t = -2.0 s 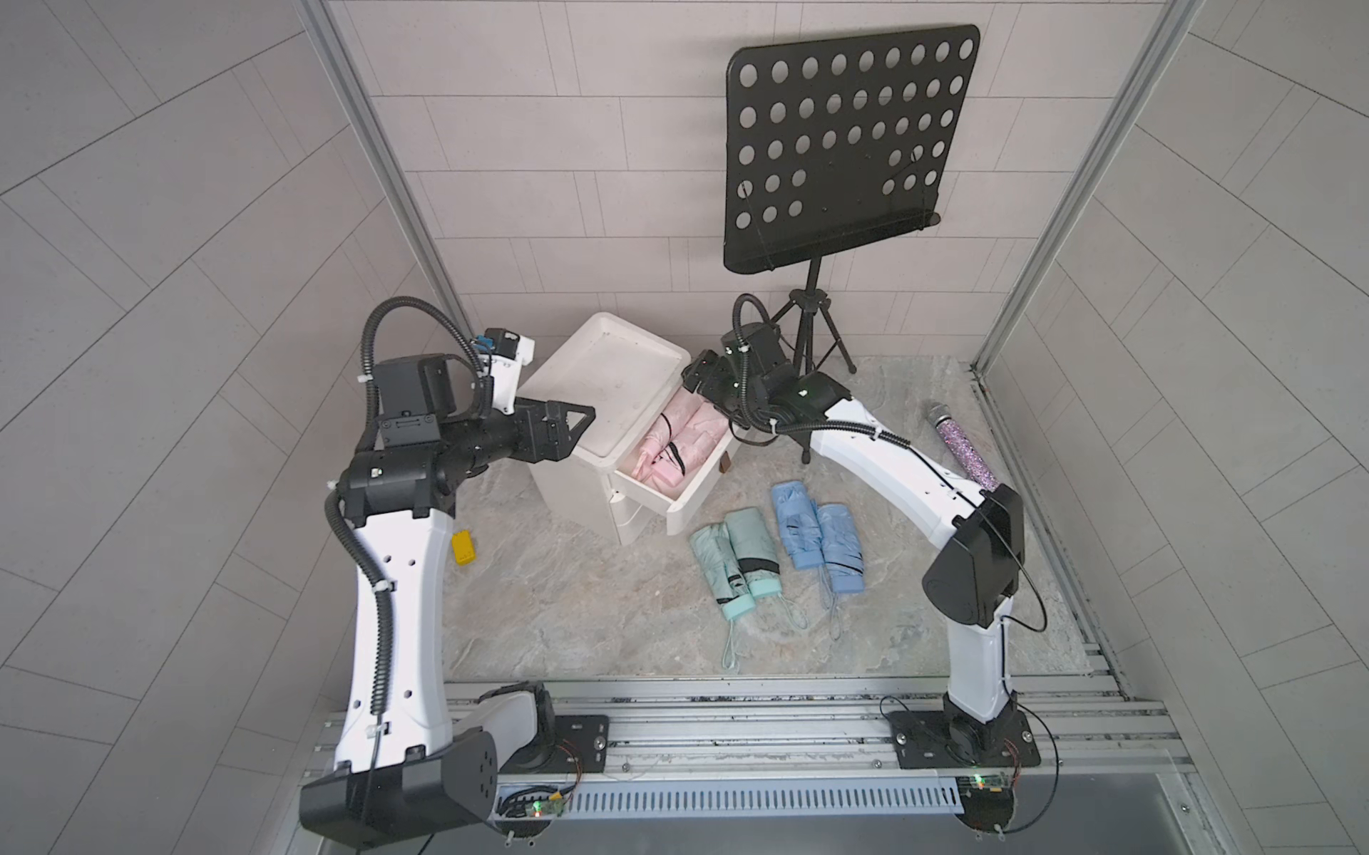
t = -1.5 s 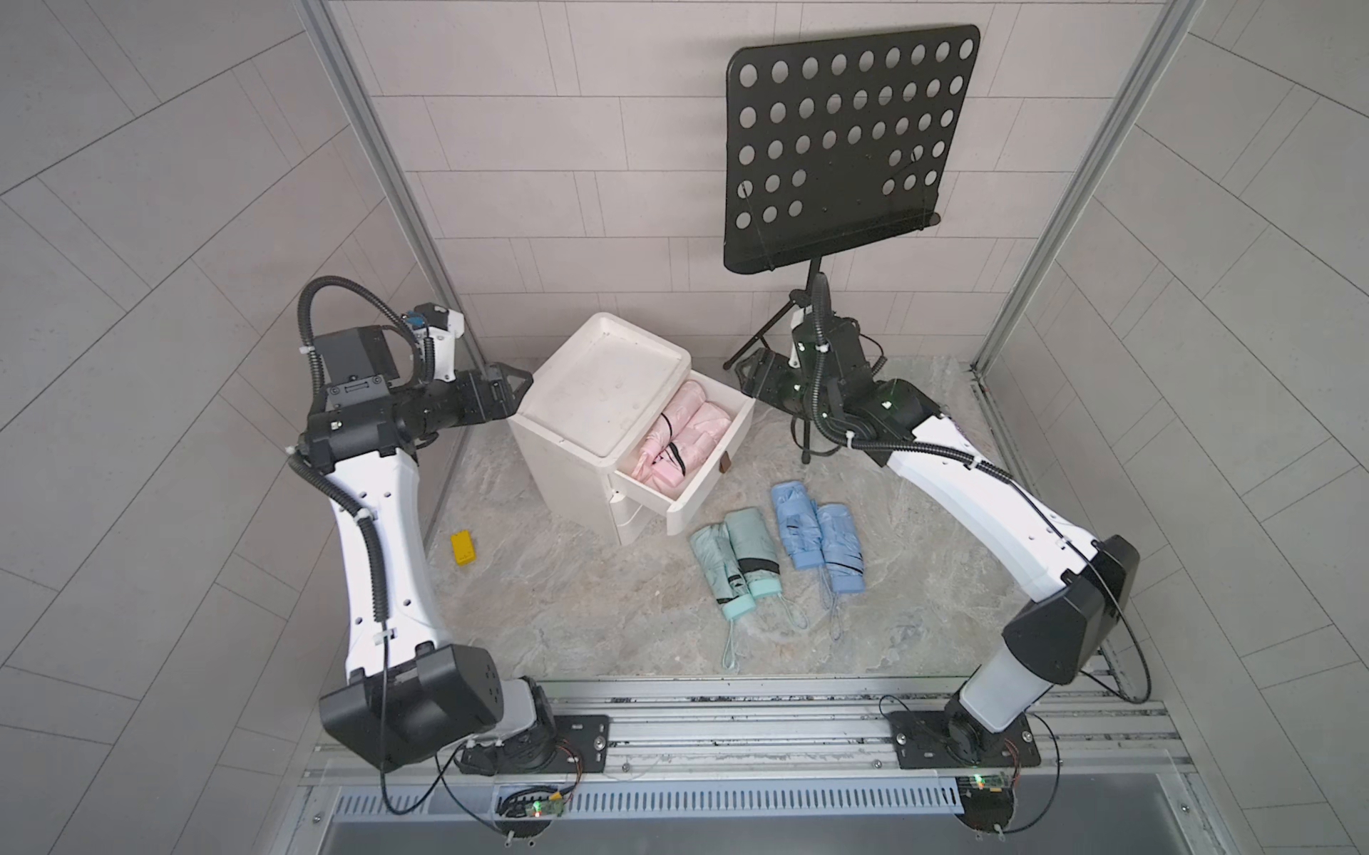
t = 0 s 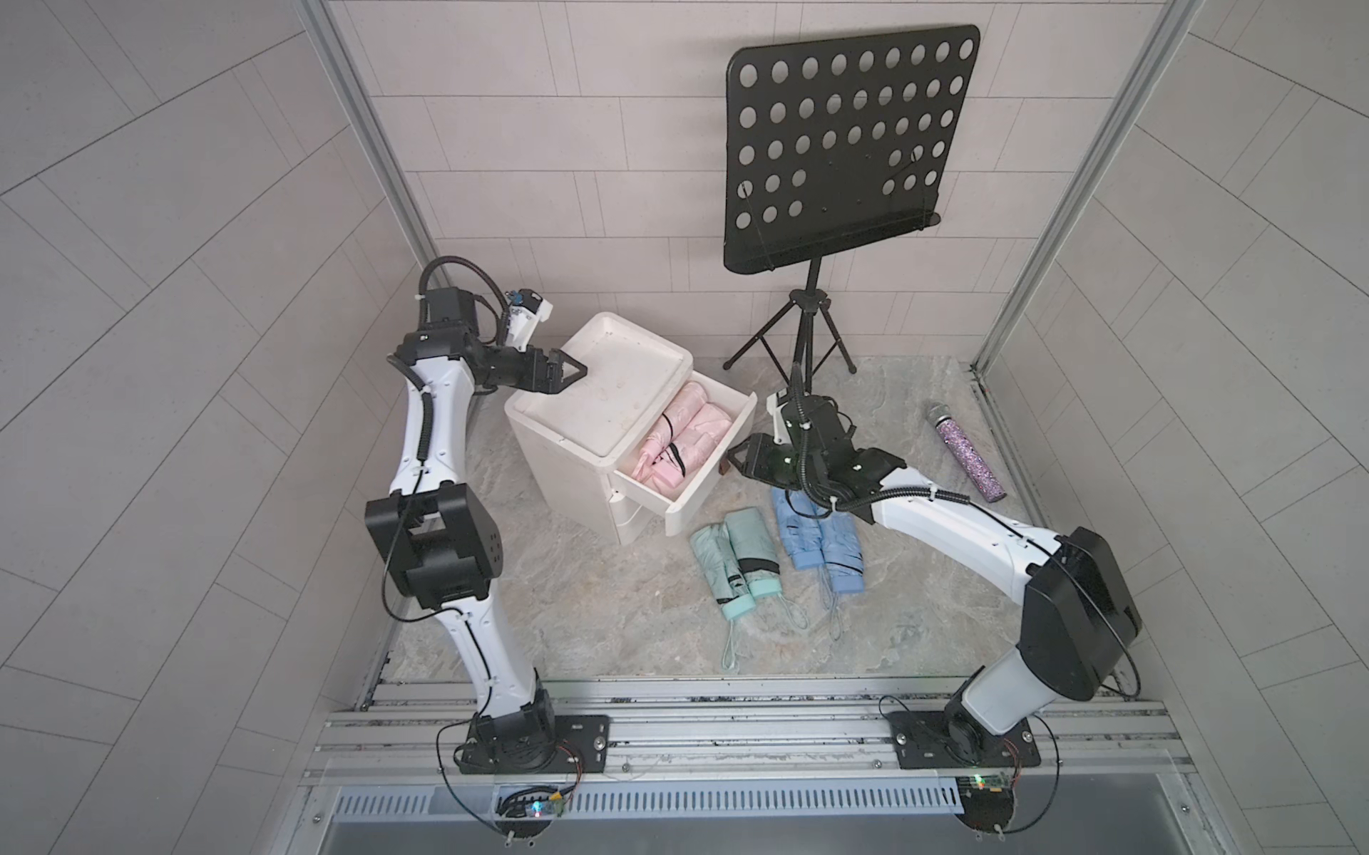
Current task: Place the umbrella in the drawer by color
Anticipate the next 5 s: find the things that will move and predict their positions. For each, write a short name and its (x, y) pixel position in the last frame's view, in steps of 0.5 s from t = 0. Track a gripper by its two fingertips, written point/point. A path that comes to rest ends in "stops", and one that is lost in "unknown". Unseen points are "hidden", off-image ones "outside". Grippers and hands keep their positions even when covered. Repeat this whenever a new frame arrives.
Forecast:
white top drawer: (684, 451) (665, 440) (648, 432) (632, 424) (618, 417) stops
right gripper: (725, 451)/(727, 457) (704, 442)/(706, 449) (693, 445)/(695, 450) (682, 447)/(685, 452) (672, 449)/(675, 454) (665, 448)/(668, 456) (659, 447)/(663, 459) (657, 450)/(661, 461) (657, 455)/(660, 463) (657, 460)/(659, 465) (671, 469)/(673, 473)

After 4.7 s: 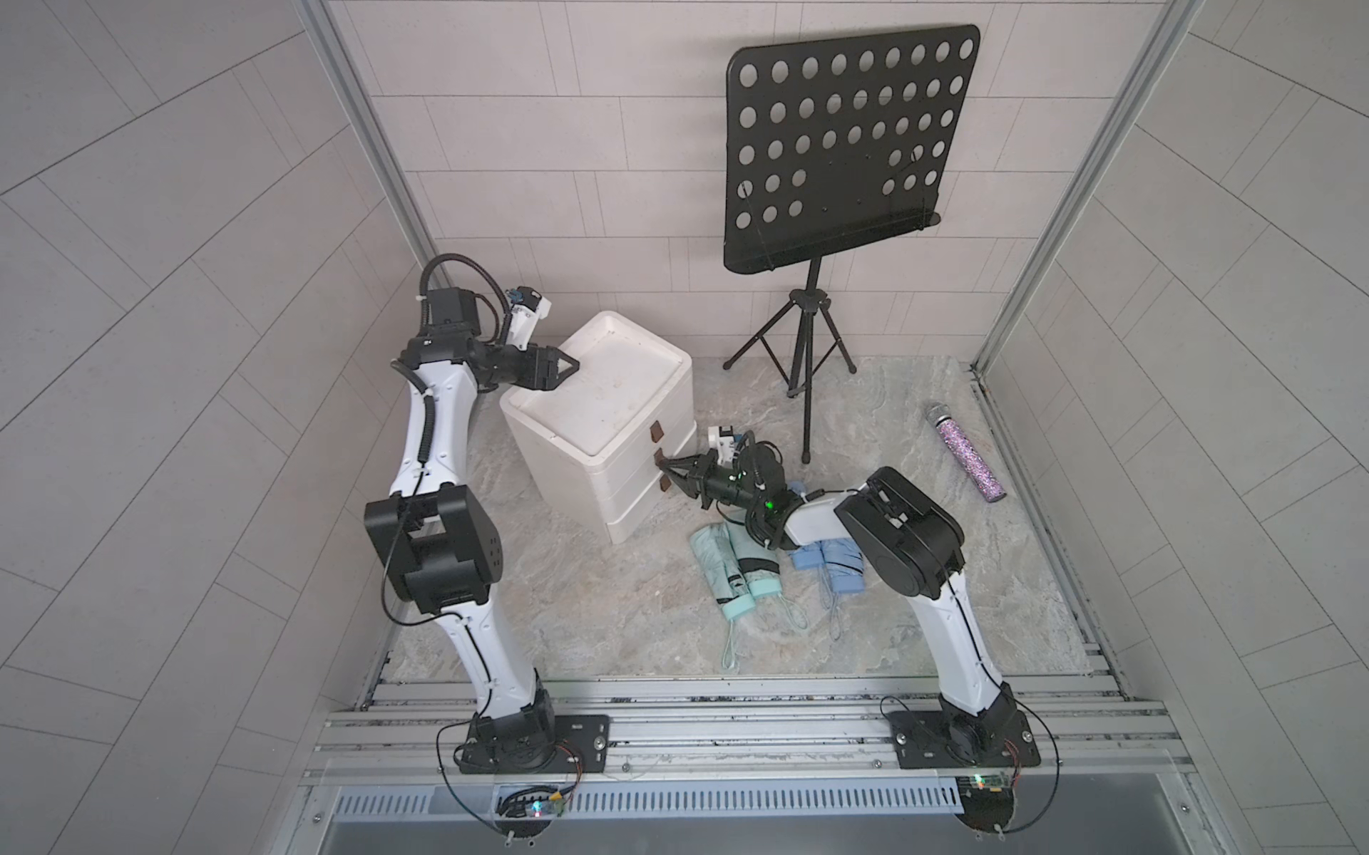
white middle drawer: (635, 464) (650, 468) (664, 472) (675, 478) stops
left gripper: (580, 363)/(580, 370) (579, 362)/(579, 369) (578, 361)/(578, 368) (558, 351)/(558, 358) (530, 330)/(530, 337) (557, 350)/(557, 356) (626, 435)/(626, 441) (661, 506)/(661, 512) stops
right gripper: (657, 462)/(659, 466) (680, 473)/(682, 478) (703, 485)/(706, 489) (719, 495)/(722, 501) (740, 493)/(744, 500) (780, 471)/(784, 478) (771, 489)/(779, 500) (740, 523)/(762, 531) (734, 545)/(766, 543) (735, 552)/(764, 547) (751, 558)/(779, 551)

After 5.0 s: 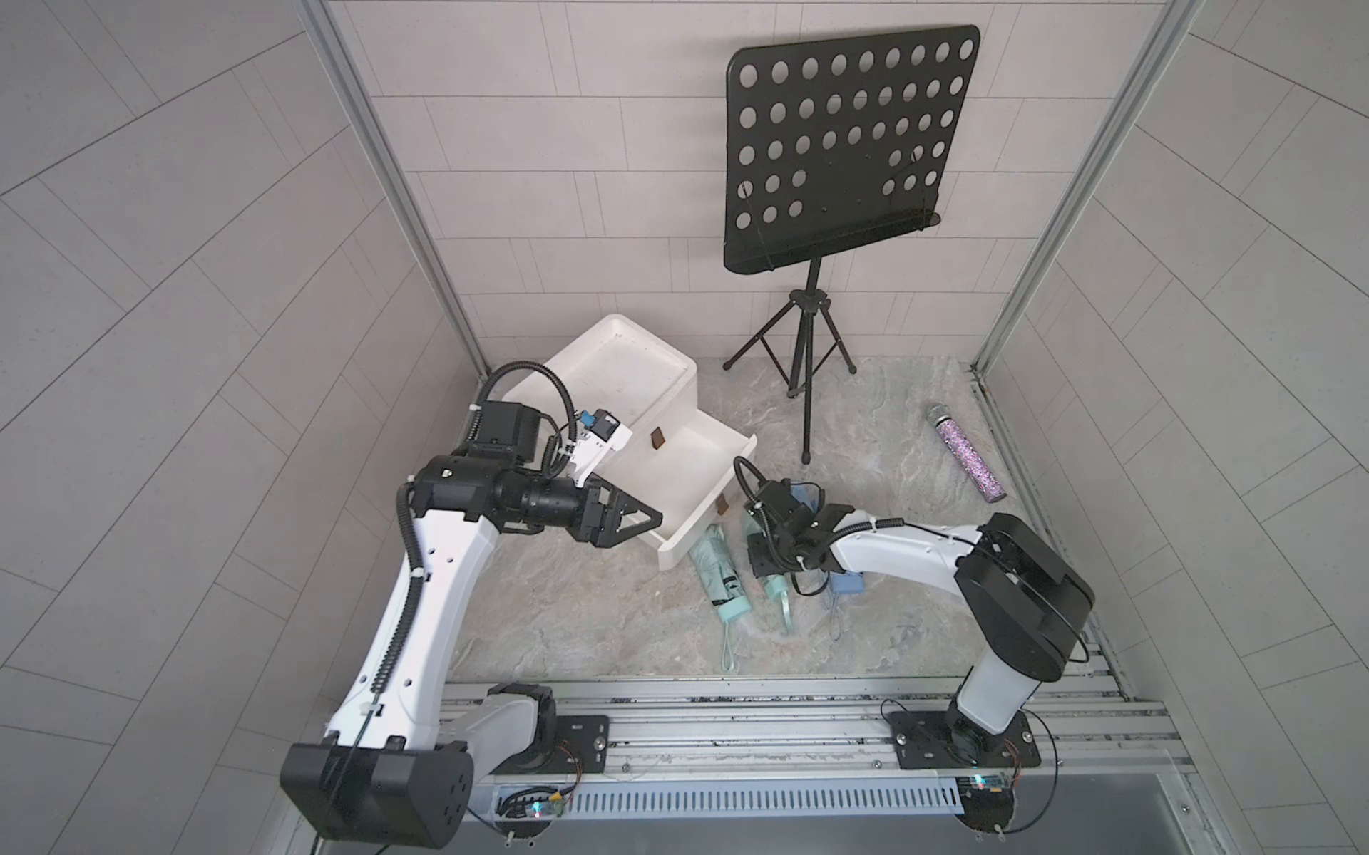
mint umbrella with wide black strap: (766, 554) (764, 511) (744, 468) (703, 430) (714, 436) (707, 444) (697, 449) (685, 455) (672, 466) stops
left gripper: (663, 515)/(663, 522) (679, 503)/(679, 510) (695, 489)/(695, 496) (708, 474)/(708, 481) (704, 472)/(704, 479) (685, 475)/(685, 482) (674, 476)/(674, 482) (666, 472)/(666, 478) (657, 466)/(657, 472) (657, 466)/(657, 472) (644, 498)/(644, 504)
right gripper: (751, 558)/(779, 551) (747, 518)/(763, 522) (723, 473)/(731, 484) (680, 429)/(684, 441) (691, 436)/(699, 449) (685, 444)/(706, 457) (676, 448)/(703, 462) (667, 447)/(695, 465) (661, 442)/(689, 468) (672, 419)/(695, 442) (684, 451)/(699, 468)

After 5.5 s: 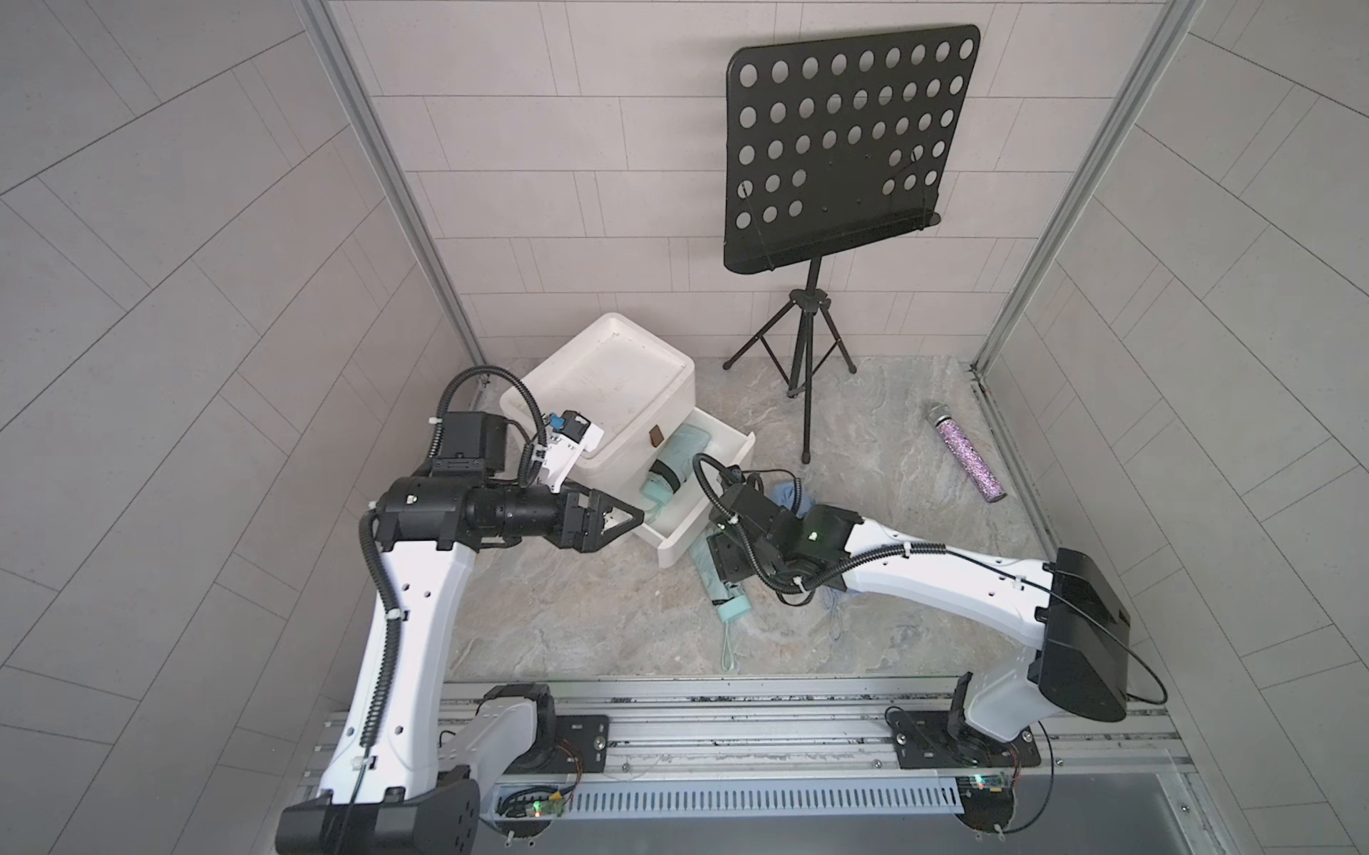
mint umbrella with thin black strap: (719, 573) (719, 573) (719, 573) (719, 573) (736, 573) (768, 557) (755, 465) (725, 417) (707, 404) stops
left gripper: (644, 513)/(644, 519) (644, 511)/(644, 518) (645, 508)/(645, 515) (646, 505)/(646, 512) (646, 499)/(646, 505) (648, 479)/(648, 485) (684, 461)/(682, 471) (702, 432)/(699, 444) (712, 427)/(710, 438) stops
right gripper: (708, 545)/(736, 554) (702, 562)/(734, 563) (699, 571)/(734, 568) (702, 574)/(732, 570) (723, 575)/(750, 573) (755, 561)/(779, 564) (741, 464)/(752, 475) (710, 411)/(717, 422) (692, 397)/(698, 408) stops

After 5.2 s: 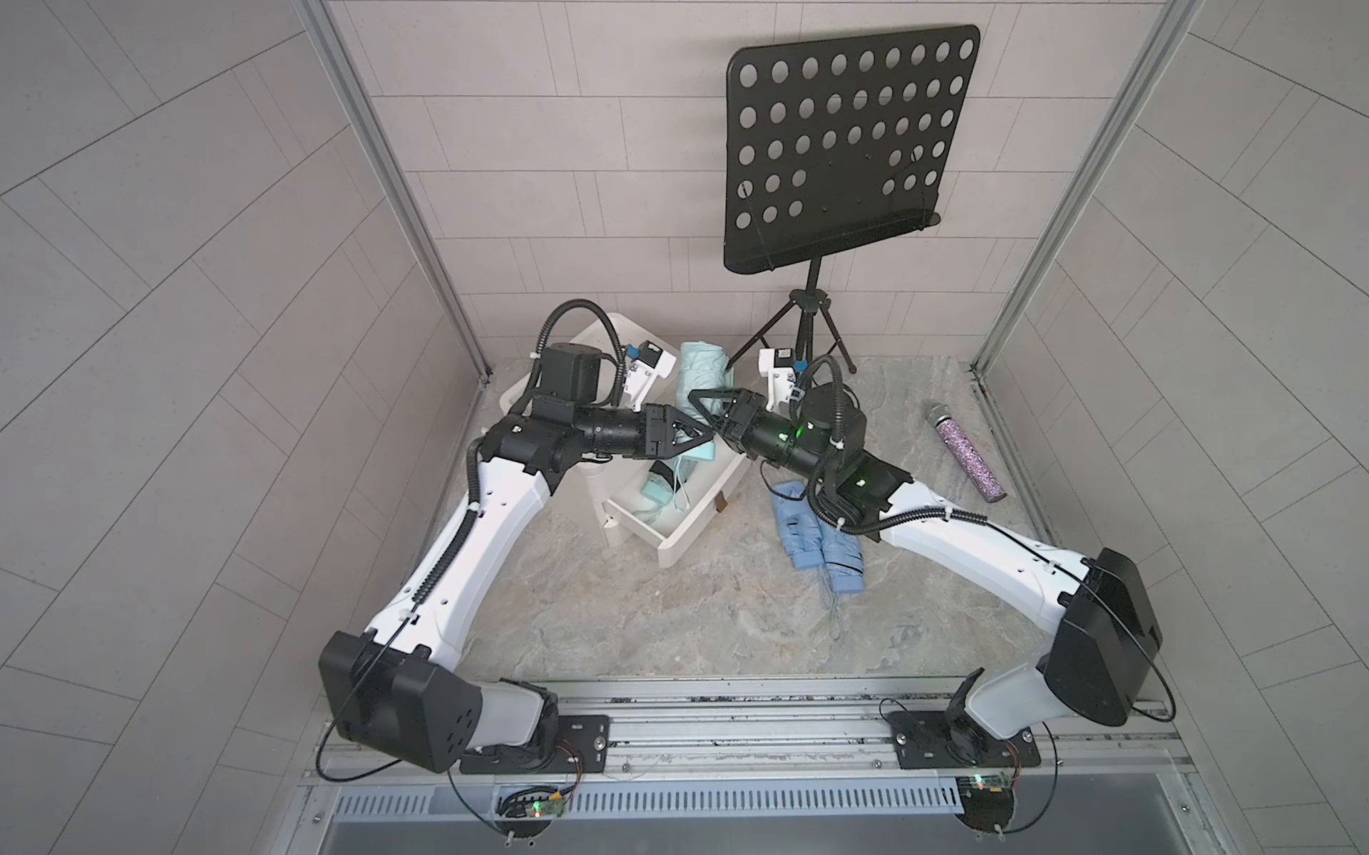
mint umbrella with thin black strap: (699, 400) (706, 400) (708, 402) (711, 403) (715, 410) (721, 425) (706, 440) (699, 451) (689, 477) (689, 485) (689, 489)
left gripper: (714, 430)/(712, 438) (717, 434)/(714, 440) (717, 436)/(714, 445) (705, 425)/(702, 435) (674, 413)/(672, 424) (616, 400)/(614, 408) (625, 430)/(622, 438) (648, 464)/(646, 470) (648, 470)/(646, 477) (647, 467)/(645, 474) (620, 435)/(618, 442)
right gripper: (689, 393)/(695, 404) (704, 383)/(710, 393) (684, 372)/(693, 383) (689, 373)/(697, 383) (696, 381)/(707, 391) (710, 400)/(727, 413) (697, 415)/(719, 430) (691, 430)/(712, 445) (676, 451)/(704, 466) (684, 429)/(712, 447) (719, 410)/(731, 425)

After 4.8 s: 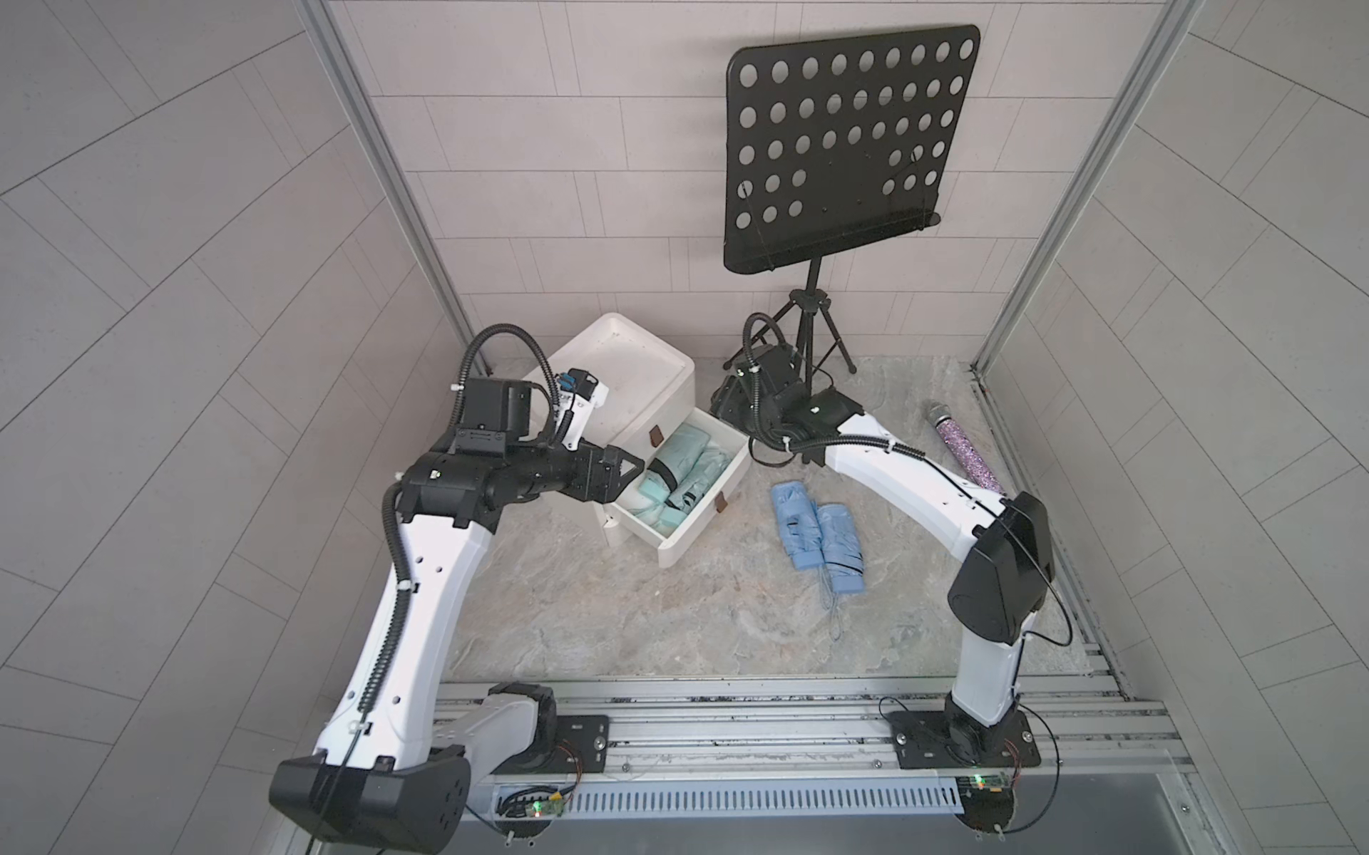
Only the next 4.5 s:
white drawer cabinet: (603, 425) (603, 425) (603, 425) (603, 425) (598, 422) (586, 414) (582, 411) (582, 410) (574, 405) (571, 404)
white top drawer: (620, 421) (620, 421) (620, 421) (620, 421) (615, 418) (603, 409) (599, 406) (599, 406) (591, 400) (588, 398)
white middle drawer: (680, 483) (680, 483) (680, 483) (680, 483) (677, 480) (665, 470) (659, 466) (653, 461) (642, 453) (640, 450)
mint umbrella with wide black strap: (672, 464) (672, 464) (672, 464) (672, 464) (668, 460) (656, 450) (653, 447) (648, 445) (638, 440) (635, 437)
mint umbrella with thin black strap: (689, 489) (689, 489) (689, 489) (689, 489) (685, 486) (673, 476) (670, 473) (662, 468) (652, 458) (649, 454)
left gripper: (646, 462)/(644, 468) (567, 383)/(567, 391) (552, 339)/(552, 345) (578, 355)/(578, 361) (583, 359)/(583, 366) (567, 352)/(567, 358) (559, 349)/(559, 355) (554, 347)/(554, 352) (540, 343)/(540, 349) (535, 342)/(535, 348)
right gripper: (710, 398)/(725, 413) (736, 434)/(742, 449) (744, 470)/(748, 478) (735, 495)/(738, 502) (718, 497)/(720, 504) (701, 485)/(704, 491) (698, 481)/(700, 488) (688, 478)/(690, 484) (675, 467)/(677, 473) (675, 461)/(677, 467)

